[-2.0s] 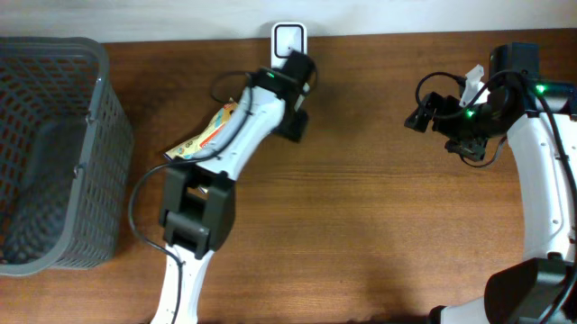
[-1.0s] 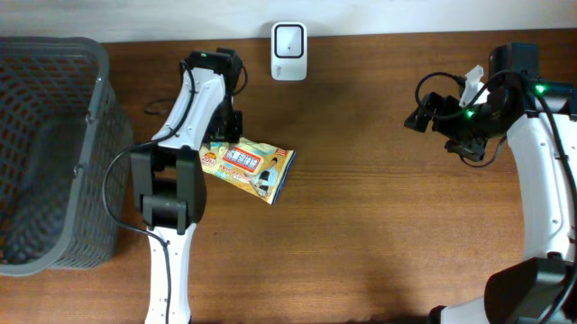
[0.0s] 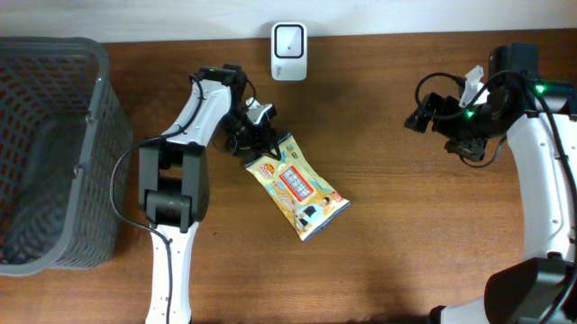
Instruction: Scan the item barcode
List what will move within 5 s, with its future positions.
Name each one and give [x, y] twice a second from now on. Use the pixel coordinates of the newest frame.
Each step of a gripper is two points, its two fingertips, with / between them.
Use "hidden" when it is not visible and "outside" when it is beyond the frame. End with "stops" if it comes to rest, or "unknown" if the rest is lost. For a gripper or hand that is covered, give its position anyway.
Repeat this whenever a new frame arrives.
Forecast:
yellow snack bag: [298, 186] [240, 120] [254, 131] [267, 139] [269, 139] [269, 139] [282, 134] [293, 131] [272, 114] [194, 78] [220, 118]
robot's left gripper: [263, 159]/[282, 157] [213, 94]/[213, 94] [193, 76]/[193, 76] [297, 126]/[319, 130] [278, 142]/[278, 142] [340, 128]/[340, 128] [214, 127]/[214, 127] [254, 149]/[260, 147] [268, 135]/[271, 134] [164, 66]/[164, 66] [204, 94]/[206, 97]

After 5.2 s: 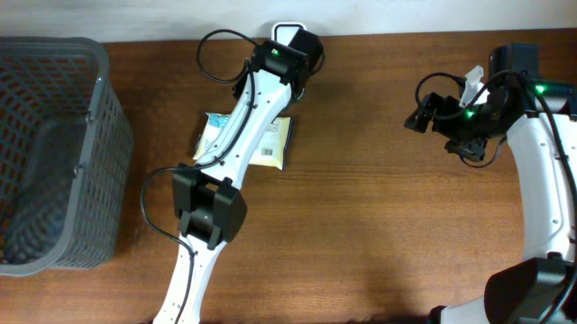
yellow snack bag: [243, 140] [243, 140] [250, 139] [285, 130] [299, 132] [308, 136] [317, 140] [314, 141] [308, 140] stops
robot's left gripper: [241, 101]/[244, 103] [268, 116]/[292, 125] [277, 130]/[297, 139] [302, 139]/[302, 139] [348, 111]/[348, 111] [385, 101]/[385, 101] [257, 117]/[288, 115] [289, 133]/[289, 133] [177, 92]/[220, 85] stops
robot's right gripper: [405, 124]/[443, 144] [405, 124]/[442, 144] [405, 124]/[442, 144] [405, 124]/[442, 144] [405, 124]/[442, 144] [405, 124]/[442, 144] [405, 124]/[442, 144] [405, 124]/[442, 144] [405, 123]/[442, 143] [329, 115]/[365, 118] [324, 156]/[327, 126]

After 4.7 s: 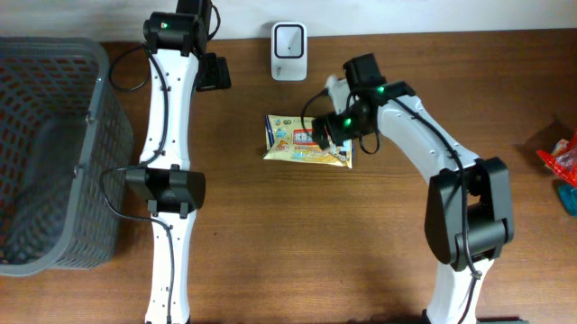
yellow snack bag: [308, 140] [308, 132] [307, 116] [309, 93] [298, 55] [458, 69] [541, 94] [538, 114] stops
robot's right gripper: [315, 138]/[348, 127] [320, 135]/[320, 134] [310, 128]/[335, 102] [322, 120]/[323, 120] [296, 52]/[296, 52] [415, 28]/[415, 28] [553, 107]/outside [497, 154]/[550, 176] [453, 213]/[502, 231] [388, 208]/[433, 179] [410, 196]/[458, 189]

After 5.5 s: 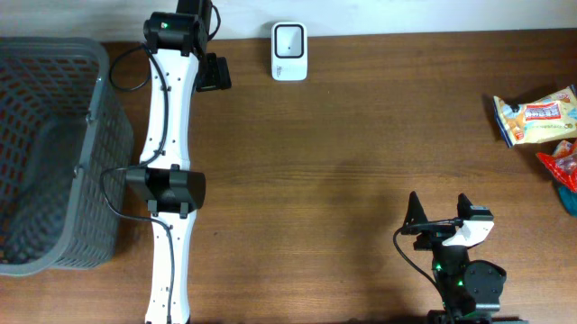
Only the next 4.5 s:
robot's left gripper: [178, 93]/[220, 85] [178, 93]/[220, 85] [185, 78]/[232, 71] [160, 184]/[210, 178] [146, 195]/[199, 198] [147, 205]/[197, 205] stops

